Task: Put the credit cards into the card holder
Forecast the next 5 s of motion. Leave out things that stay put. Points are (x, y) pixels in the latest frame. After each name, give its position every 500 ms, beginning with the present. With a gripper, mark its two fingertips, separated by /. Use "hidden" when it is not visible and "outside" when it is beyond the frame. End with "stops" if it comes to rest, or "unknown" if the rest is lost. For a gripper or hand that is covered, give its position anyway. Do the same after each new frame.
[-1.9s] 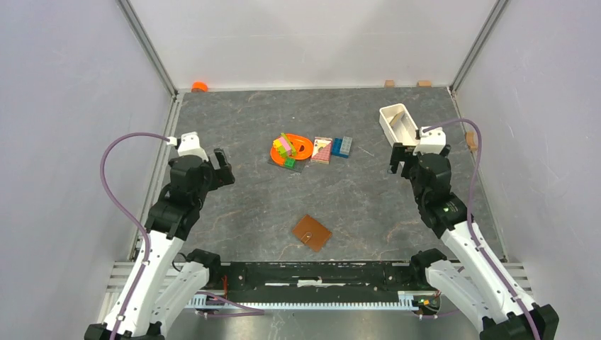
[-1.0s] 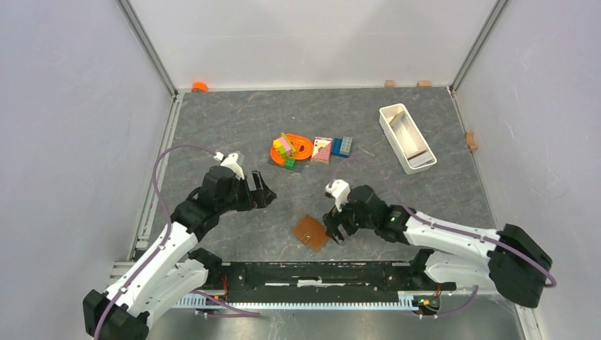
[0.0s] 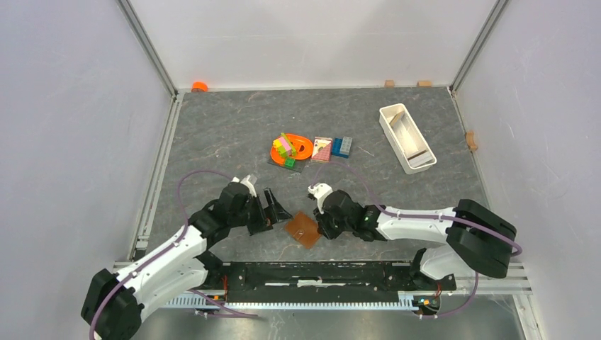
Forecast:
brown leather card holder: (304, 230) (307, 220) (308, 209) (306, 205) (306, 212) (310, 214) (315, 208) stops
robot's left gripper: (273, 225)/(291, 217) (280, 214)/(295, 207) (285, 202)/(297, 199) (292, 202)/(301, 201) (301, 201)/(301, 201) (305, 215)/(305, 215) (291, 199)/(305, 201) (297, 209)/(312, 208) (300, 209)/(312, 207) (304, 211)/(312, 210) (310, 212)/(312, 212)
robot's right gripper: (319, 230)/(321, 229) (323, 221)/(323, 221) (325, 210)/(325, 210) (324, 209)/(324, 209) (317, 218)/(325, 207) (311, 223)/(312, 220) (321, 206)/(321, 206) (319, 205)/(319, 205) (316, 208)/(316, 208) (316, 211)/(316, 211) (316, 213)/(316, 213)

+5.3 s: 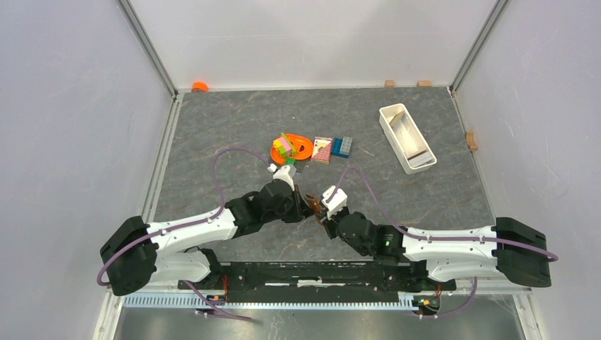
brown leather card holder: (316, 209) (314, 210) (325, 199) (323, 207) (320, 215) (318, 227) (312, 235) (309, 234) stops
robot's left gripper: (311, 210)/(311, 210) (299, 208)/(299, 208) (297, 214)/(300, 214) (298, 214)/(313, 219) (305, 217)/(306, 217) (311, 234)/(311, 234) (310, 232)/(310, 232) (287, 233)/(287, 233) (277, 235)/(277, 235) stops
robot's right gripper: (317, 213)/(317, 213) (317, 211)/(317, 211) (328, 200)/(328, 200) (327, 208)/(327, 208) (322, 212)/(322, 212) (329, 225)/(345, 218) (333, 220)/(352, 210) (328, 230)/(336, 224) (317, 235)/(322, 232) (313, 238)/(318, 235) (310, 240)/(314, 237)

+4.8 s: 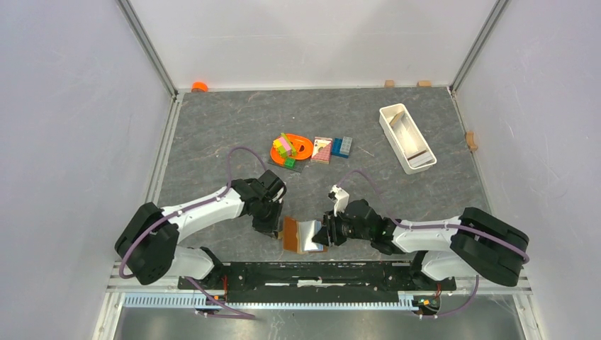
robot's left gripper: (276, 236)/(276, 236) (280, 237)/(280, 237) (280, 236)/(281, 236) (269, 221)/(284, 221) (278, 224)/(292, 223) (284, 225)/(293, 224) (286, 227)/(291, 227) (287, 228)/(290, 228) (288, 229)/(290, 229) (289, 228)/(292, 227) (274, 219)/(285, 218)
robot's right gripper: (313, 239)/(317, 236) (298, 239)/(302, 236) (291, 243)/(294, 239) (290, 244)/(295, 240) (292, 244)/(296, 240) (298, 239)/(304, 233) (317, 237)/(325, 234) (320, 237)/(328, 234) (316, 239)/(322, 236) (300, 241)/(307, 237) (295, 246)/(304, 239)

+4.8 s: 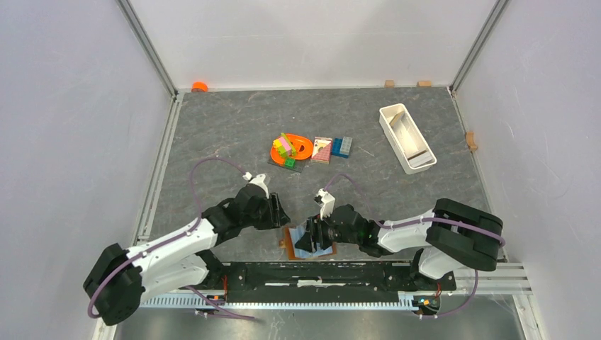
brown leather card holder: (311, 241) (306, 241) (302, 246) (302, 247) (305, 245) (306, 240) (306, 230) (306, 220) stops
robot's left gripper: (277, 220)/(289, 219) (272, 221)/(284, 220) (271, 232)/(286, 229) (273, 242)/(286, 239) (274, 242)/(289, 238) (285, 243)/(289, 241) (297, 231)/(297, 231) (295, 204)/(295, 204) (292, 207)/(292, 207) stops
robot's right gripper: (296, 245)/(305, 239) (289, 248)/(299, 240) (287, 257)/(296, 249) (286, 257)/(296, 249) (287, 253)/(296, 244) (288, 252)/(297, 243) (321, 192)/(341, 183) (389, 150)/(408, 153) (416, 153)/(429, 159) (413, 148)/(422, 153) (410, 127)/(419, 133)

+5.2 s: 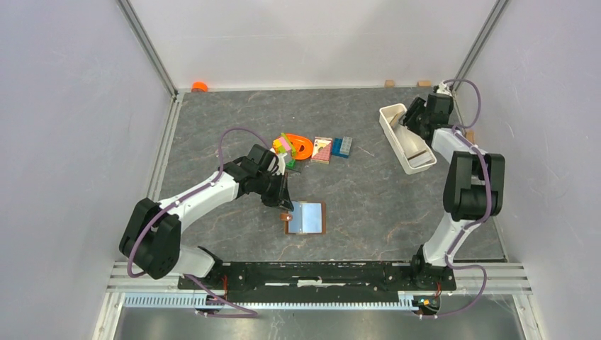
robot's right gripper: (402, 119)/(413, 126) (391, 116)/(402, 123) (389, 112)/(398, 119) (391, 114)/(397, 119) (392, 114)/(400, 119) (392, 121)/(401, 127) (390, 117)/(400, 123) (391, 111)/(399, 117) (394, 110)/(398, 113) (395, 112)/(401, 116) (392, 120)/(399, 125)

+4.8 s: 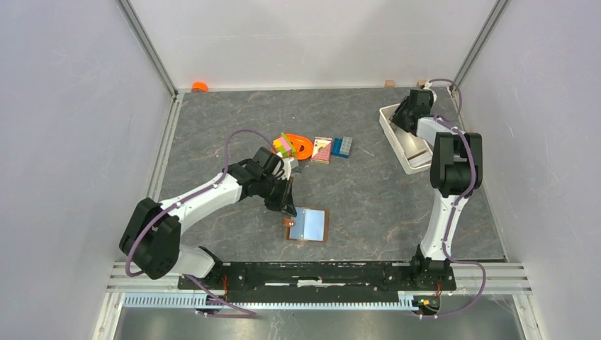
black credit card: (396, 118) (396, 118) (396, 118) (396, 118) (397, 119) (398, 120) (399, 121) (403, 130) (404, 144) (366, 186) (330, 225)
robot's right gripper: (393, 118)/(400, 123) (391, 118)/(398, 123) (393, 114)/(399, 119) (395, 115)/(400, 118) (398, 114)/(401, 117) (403, 115)/(404, 116) (406, 115)/(406, 115) (422, 121)/(422, 121) (411, 136)/(411, 136) (352, 206)/(352, 206) (332, 216)/(332, 216)

